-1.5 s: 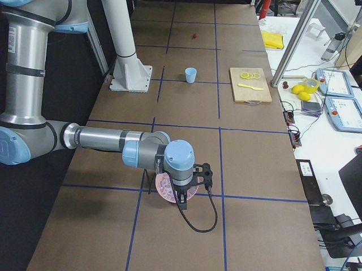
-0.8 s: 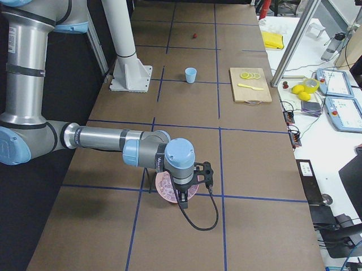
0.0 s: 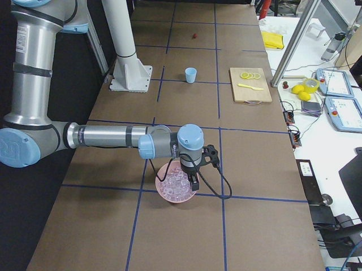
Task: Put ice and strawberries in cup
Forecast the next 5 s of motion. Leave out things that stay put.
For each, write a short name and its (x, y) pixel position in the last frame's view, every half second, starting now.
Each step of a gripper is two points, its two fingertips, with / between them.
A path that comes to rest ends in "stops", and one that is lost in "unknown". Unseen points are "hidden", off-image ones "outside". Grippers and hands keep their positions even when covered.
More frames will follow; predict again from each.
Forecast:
clear ice cube: (189, 186) (189, 186) (189, 186) (189, 186) (189, 186) (189, 186) (197, 173) (209, 154) (217, 134) (213, 108) (203, 88)
left gripper: (193, 190)/(198, 189) (192, 189)/(197, 188) (190, 188)/(196, 187) (189, 190)/(195, 189) (188, 190)/(193, 188) (187, 187)/(193, 186) (195, 174)/(200, 173) (206, 155)/(212, 154) (215, 135)/(221, 133) (211, 109)/(215, 108) (202, 88)/(205, 87)

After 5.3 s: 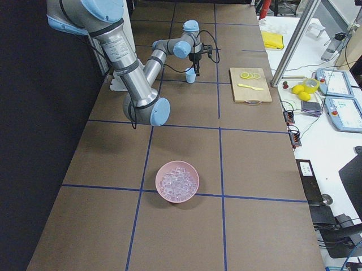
left gripper: (196, 76)/(199, 75) (194, 74)/(196, 74) (192, 73)/(194, 72) (190, 71)/(192, 71) (195, 90)/(199, 88) (201, 110)/(206, 108) (204, 131)/(210, 128) (194, 155)/(201, 152) (188, 168)/(194, 166) (182, 181)/(187, 179) (182, 183)/(187, 182)

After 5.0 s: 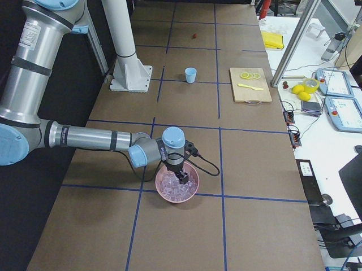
clear ice cube: (179, 183) (179, 183) (179, 183) (179, 183) (179, 183) (182, 178) (188, 169) (193, 158) (200, 123) (199, 97) (192, 78)
left gripper: (182, 183)/(187, 182) (180, 185)/(185, 184) (179, 187)/(184, 185) (178, 186)/(183, 184) (177, 185)/(183, 183) (180, 179)/(186, 177) (185, 170)/(191, 168) (191, 160)/(196, 158) (198, 124)/(203, 123) (197, 98)/(201, 97) (191, 78)/(194, 78)

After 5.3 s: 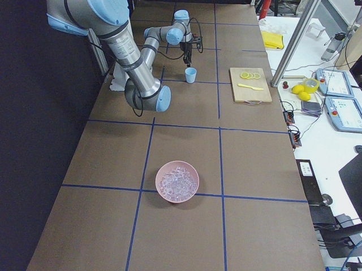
left gripper: (187, 66)/(190, 66) (187, 68)/(190, 67) (190, 70)/(192, 69) (194, 73)/(197, 72) (198, 78)/(201, 77) (202, 105)/(206, 103) (205, 132)/(212, 130) (196, 153)/(202, 151) (185, 172)/(190, 171) (175, 191)/(179, 191) (177, 196)/(182, 196)

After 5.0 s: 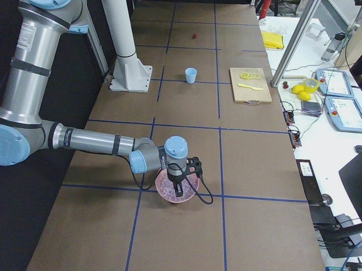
clear ice cube: (178, 197) (178, 197) (178, 196) (181, 188) (192, 162) (202, 136) (206, 113) (201, 94) (197, 80) hidden hidden
left gripper: (177, 196)/(182, 196) (176, 198)/(181, 198) (176, 198)/(181, 197) (179, 189)/(184, 188) (189, 163)/(194, 162) (199, 137)/(205, 135) (204, 114)/(208, 112) (199, 95)/(203, 94) (195, 79)/(197, 79) (192, 75)/(195, 75) (189, 70)/(192, 70)

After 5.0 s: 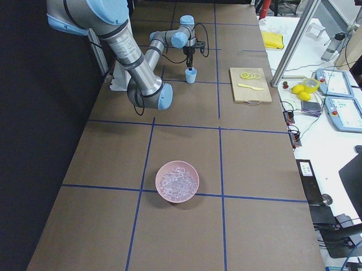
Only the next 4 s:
left gripper: (189, 70)/(192, 70) (194, 73)/(197, 72) (200, 75)/(203, 75) (207, 89)/(211, 87) (217, 113)/(222, 110) (203, 144)/(208, 141) (183, 176)/(189, 175) (170, 199)/(175, 199) (169, 199)/(175, 199)

